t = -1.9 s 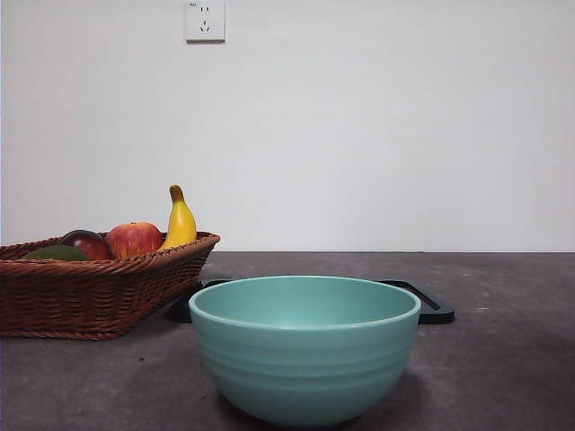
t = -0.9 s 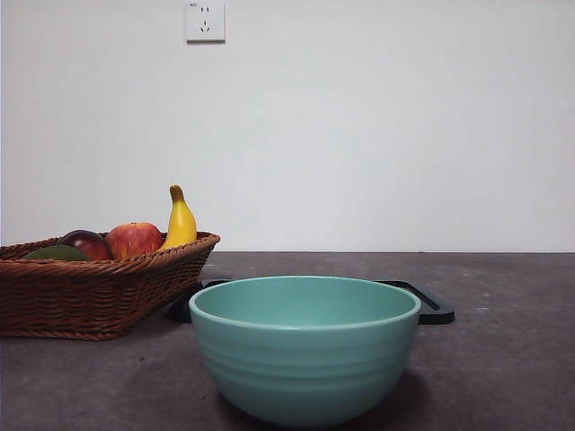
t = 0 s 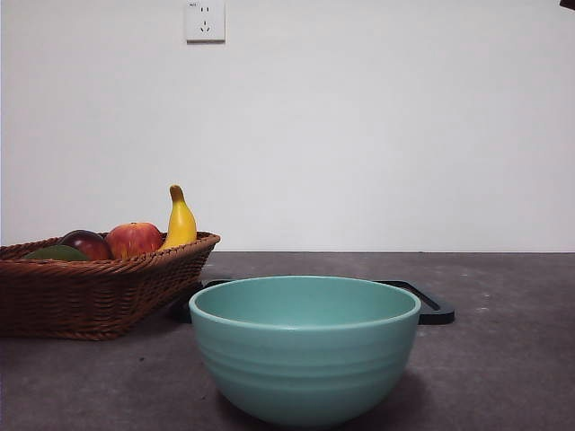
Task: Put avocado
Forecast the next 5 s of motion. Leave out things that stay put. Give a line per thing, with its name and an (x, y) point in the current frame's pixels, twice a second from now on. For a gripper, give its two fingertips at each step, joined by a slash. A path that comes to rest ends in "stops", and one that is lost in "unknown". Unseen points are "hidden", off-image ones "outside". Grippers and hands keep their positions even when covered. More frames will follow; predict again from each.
green avocado: (56, 268) (56, 268) (56, 268) (56, 268) (56, 268) (56, 268) (51, 268) (78, 193) (140, 92) (236, 151) (299, 287)
left gripper: outside outside outside (72, 158)/(0, 162) (97, 240)/(26, 240) (94, 277)/(28, 276) (84, 286)/(36, 283) (116, 202)/(63, 195) (190, 97)/(122, 101) (294, 157)/(216, 158) (358, 301)/(284, 291)

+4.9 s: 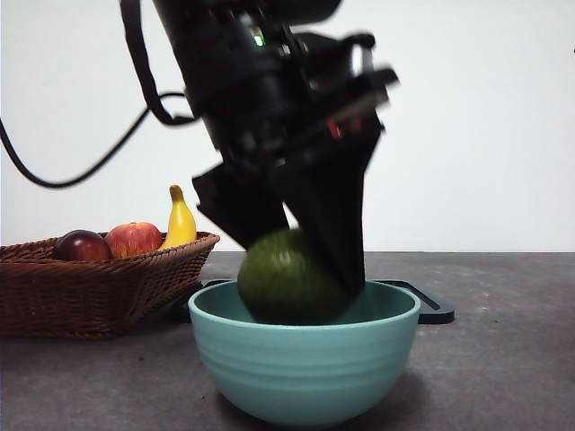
green avocado: (299, 280) (299, 316) (309, 341) (309, 341) (309, 341) (309, 341) (309, 341) (293, 328) hidden hidden (299, 270)
teal ribbed bowl: (305, 348) (305, 348) (305, 348) (305, 348) (305, 348) (305, 348) (305, 348) (293, 338) (276, 235) (290, 240) (301, 271)
left gripper: (358, 294)/(283, 284) (358, 331)/(287, 318) (351, 331)/(278, 314) (195, 115)/(122, 81) (77, 61)/(33, 134) (43, 40)/(7, 125) (43, 40)/(7, 125) (42, 40)/(6, 125) stops
right gripper: outside outside outside (539, 0)/(572, 52) (491, 1)/(539, 92) (387, 179)/(444, 218) (353, 261)/(386, 275) (330, 303)/(345, 301) (323, 213)/(333, 213) (331, 226)/(338, 227) (334, 256)/(352, 258)

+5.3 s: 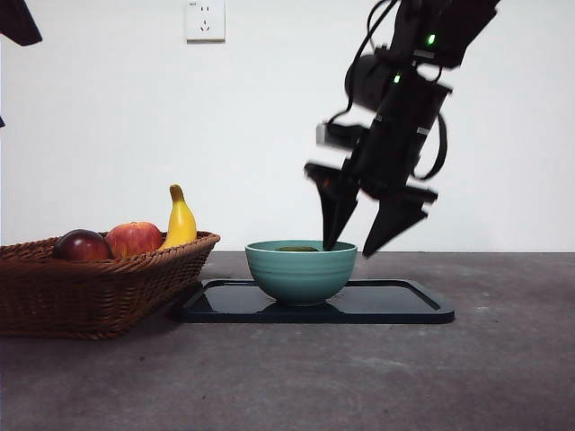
left gripper: (34, 43)/(1, 127) (34, 43)/(1, 127) (40, 41)/(5, 125) (27, 76)/(13, 97) (24, 75)/(16, 83) outside outside outside outside outside outside
right gripper: (327, 251)/(366, 257) (372, 19)/(426, 49) (484, 6)/(526, 65) (508, 22)/(522, 41) (509, 26)/(517, 34) (509, 26)/(517, 34) (509, 26)/(517, 34) (509, 26)/(517, 34) outside outside outside

